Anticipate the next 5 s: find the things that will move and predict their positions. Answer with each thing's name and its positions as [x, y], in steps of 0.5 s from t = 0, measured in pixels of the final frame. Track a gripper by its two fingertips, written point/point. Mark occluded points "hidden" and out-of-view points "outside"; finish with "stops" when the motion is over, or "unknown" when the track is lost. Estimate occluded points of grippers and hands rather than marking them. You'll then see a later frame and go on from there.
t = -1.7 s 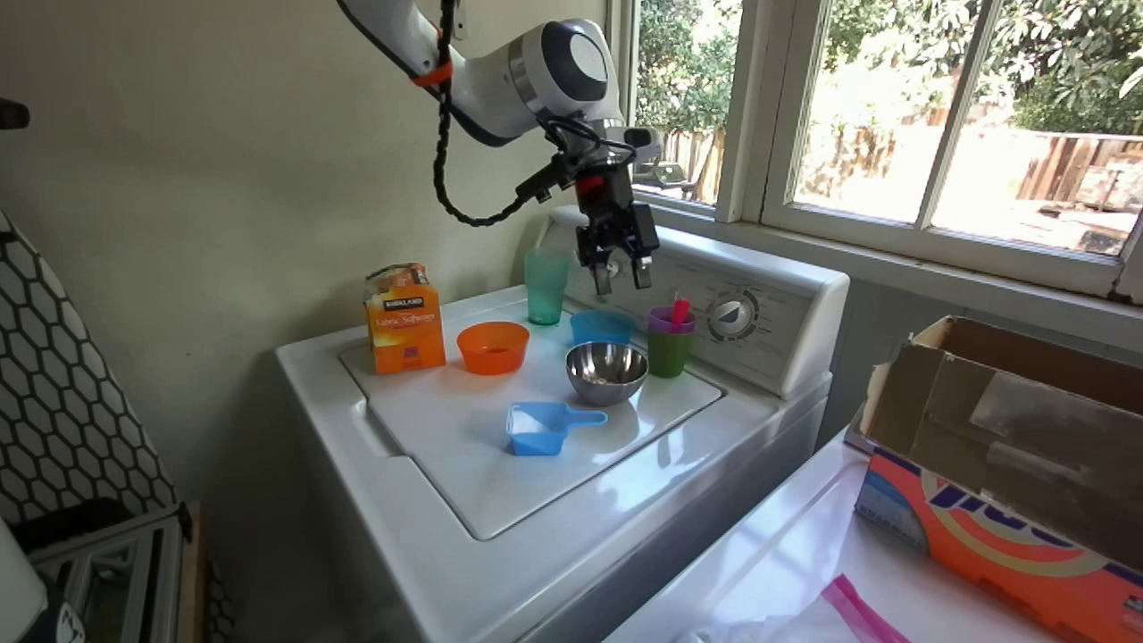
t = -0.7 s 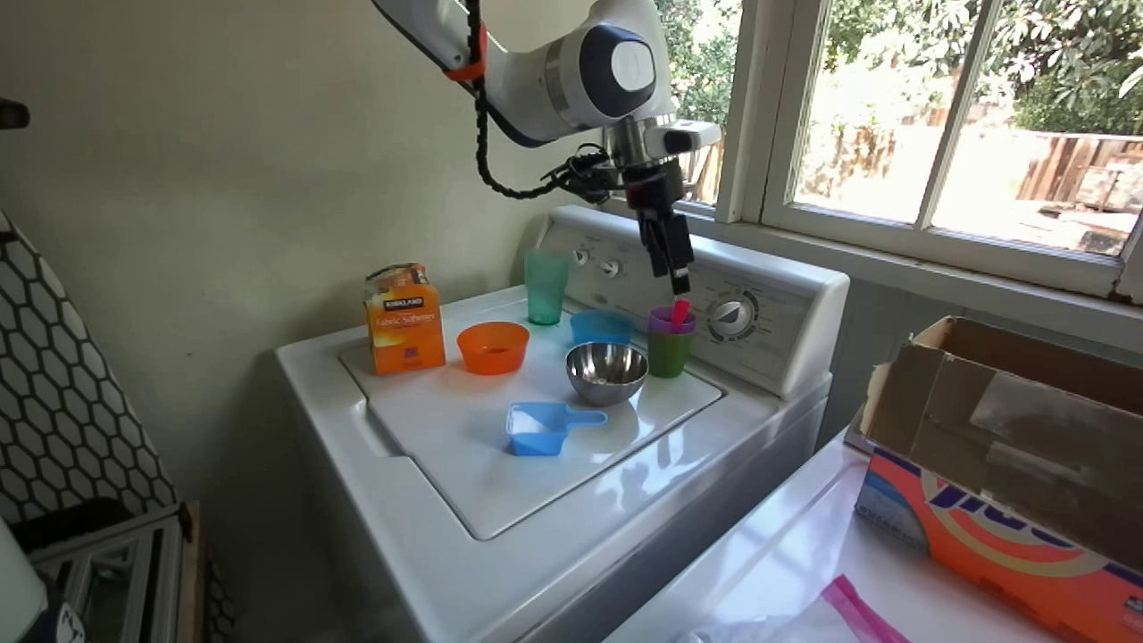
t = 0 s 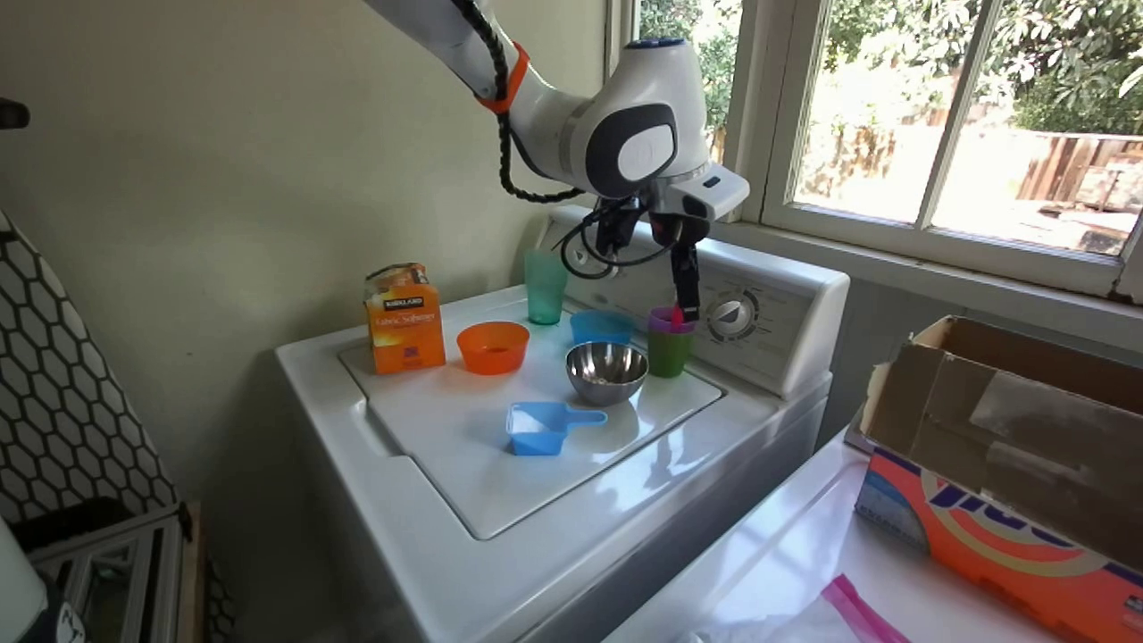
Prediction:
pink plastic spoon: [673, 336] [673, 336] [673, 336] [673, 336] [673, 336] [673, 336] [673, 330] [668, 315] [652, 291] [630, 281] [621, 294]
gripper: [691, 318]/[686, 282] [688, 320]/[684, 278] [691, 324]/[686, 279] [679, 325]/[675, 284] [680, 327]/[676, 296] [683, 323]/[681, 311] [683, 313]/[682, 308] [678, 297]/[677, 292] [657, 270]/[656, 266] [654, 248]/[652, 243] [623, 263]/[620, 259]

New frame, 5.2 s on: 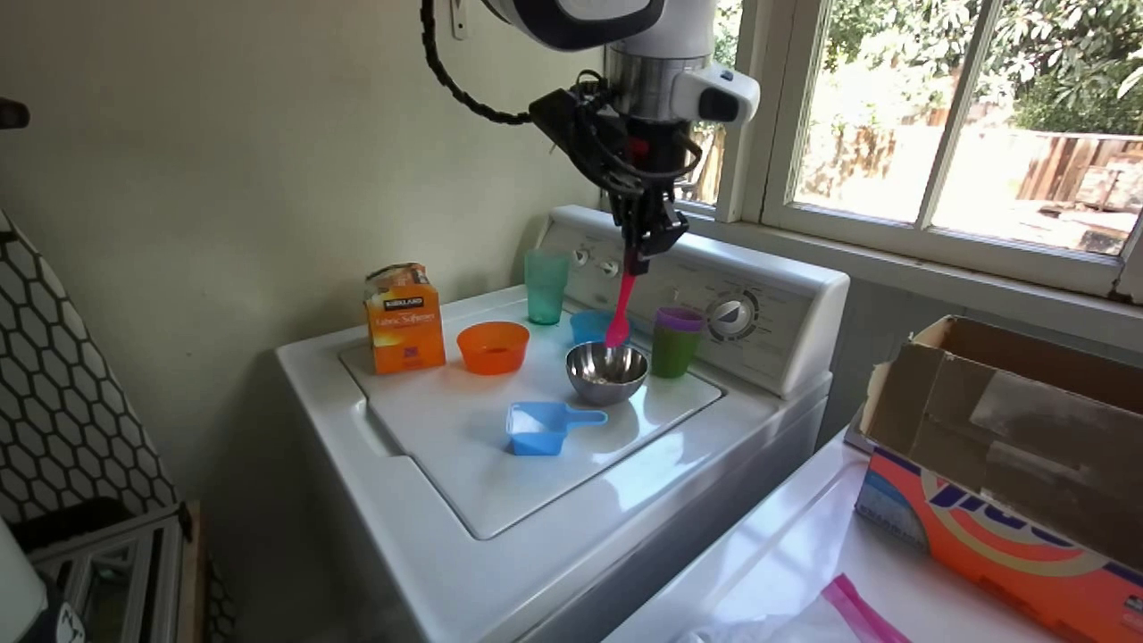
pink plastic spoon: [623, 304] [638, 313] [648, 295] [627, 262] [625, 289] [623, 304] [618, 302] [595, 305] [607, 321] [642, 310] [658, 331]
gripper: [638, 275]/[633, 270] [655, 289]/[650, 284] [665, 273]/[660, 267] [651, 241]/[646, 233] [647, 292]/[642, 284] [649, 294]/[644, 286] [646, 293]/[641, 285] [617, 296]/[613, 288] [632, 319]/[627, 311] [663, 301]/[659, 294] [683, 322]/[678, 315]

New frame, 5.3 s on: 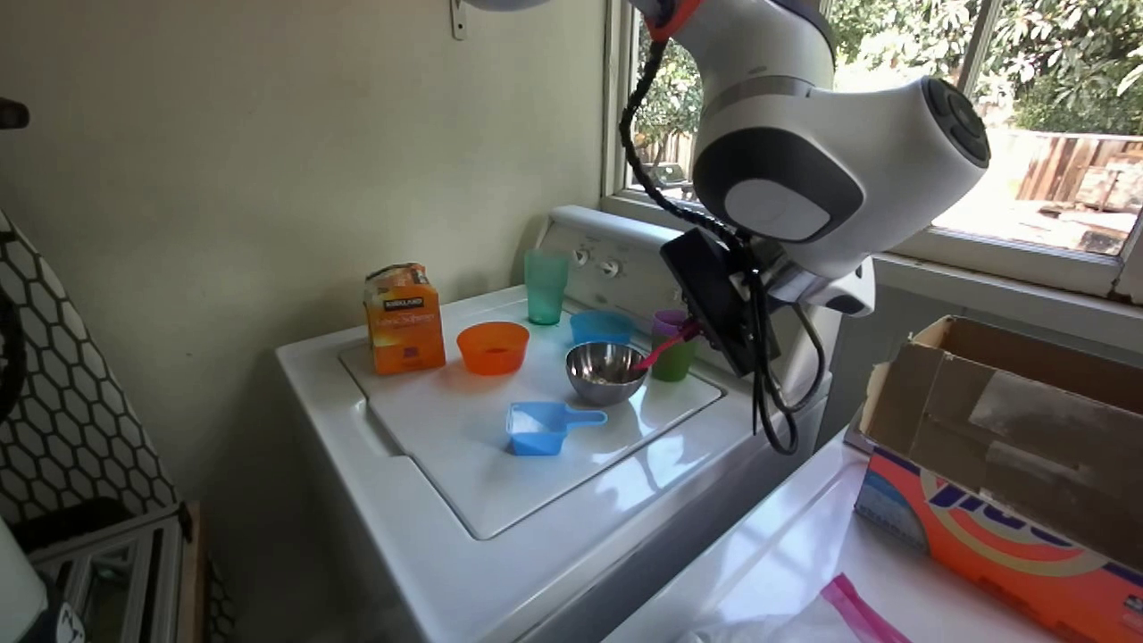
pink plastic spoon: [663, 347] [656, 363] [640, 361] [631, 360] [635, 356] [644, 363] [655, 363] [665, 363] [634, 368] [623, 363] [627, 351]
gripper: [686, 340]/[682, 334] [663, 369]/[659, 362] [649, 361]/[644, 354] [645, 360]/[640, 353] [660, 355]/[657, 348] [662, 364]/[659, 356] [678, 363]/[674, 357] [678, 366]/[674, 359] [643, 370]/[640, 363] [635, 369]/[633, 361] [645, 359]/[644, 352]

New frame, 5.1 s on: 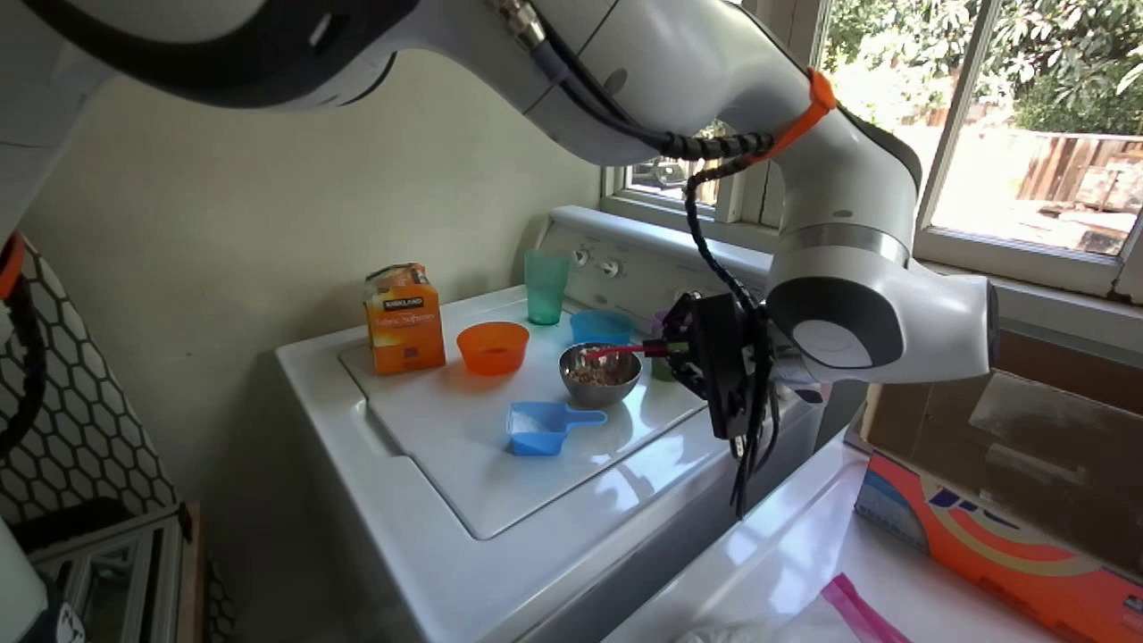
pink plastic spoon: [629, 348] [616, 339] [605, 332] [571, 331] [551, 326] [540, 320] [528, 313] [520, 313] [523, 309] [517, 306] [525, 309]
large orange Tide box: [1018, 477] [1018, 477] [1016, 477] [1004, 474] [999, 474] stops
gripper: [646, 356]/[645, 349] [642, 348]/[641, 340] [632, 340]/[631, 332] [597, 337]/[595, 330] [577, 331]/[575, 324] [574, 322]/[571, 315] [559, 312]/[557, 305] [549, 312]/[547, 305] [552, 307]/[549, 300] stops

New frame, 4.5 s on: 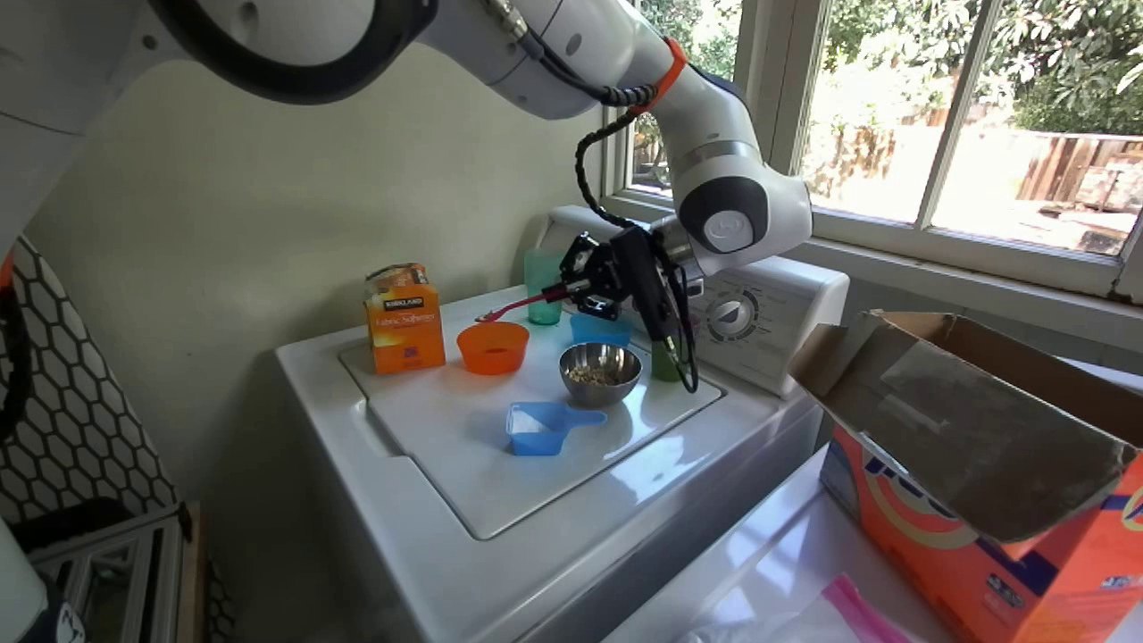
pink plastic spoon: [516, 305] [526, 309] [528, 327] [536, 316] [540, 294] [554, 258] [557, 229] [549, 213] [557, 215] [568, 211] [562, 219]
gripper: [547, 302]/[544, 295] [549, 303]/[545, 298] [556, 313]/[551, 308] [553, 300]/[547, 297] [555, 272]/[549, 269] [569, 239]/[562, 236] [575, 213]/[568, 211] [565, 191]/[559, 189] [572, 197]/[566, 195] [584, 192]/[578, 190] [579, 200]/[574, 198]

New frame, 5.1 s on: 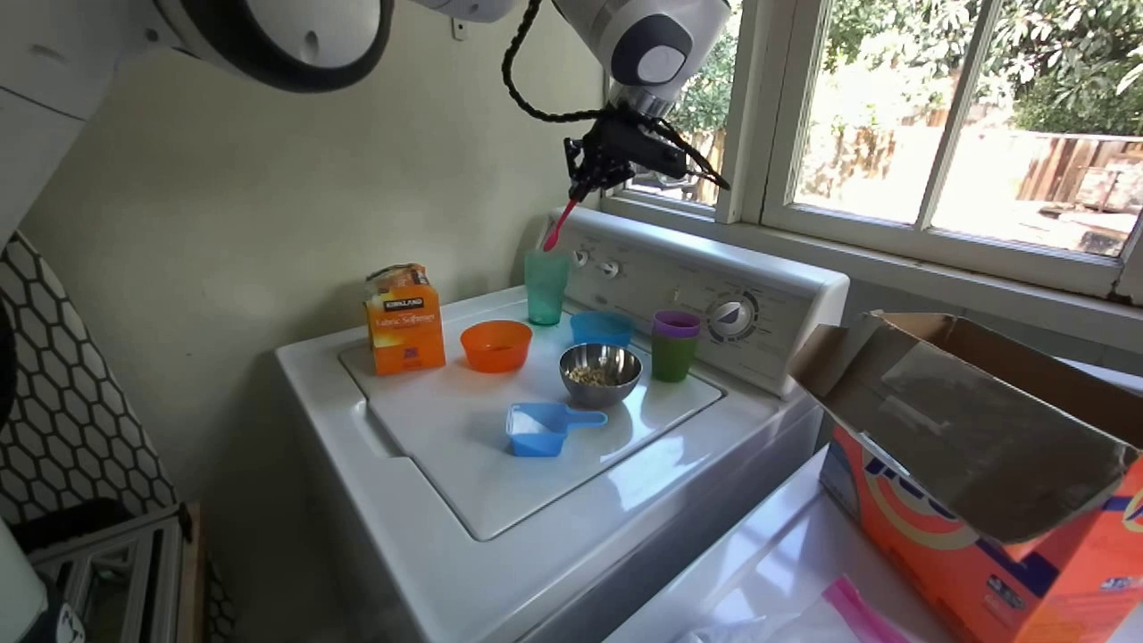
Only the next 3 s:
pink plastic spoon: [561, 220] [546, 233] [544, 235] [554, 221] [552, 235] [549, 255] [545, 281]
gripper: [577, 200]/[572, 198] [563, 215]/[557, 214] [557, 218]/[552, 216] [569, 193]/[564, 192] [569, 206]/[564, 204] [560, 236]/[555, 234] [557, 251]/[540, 246]

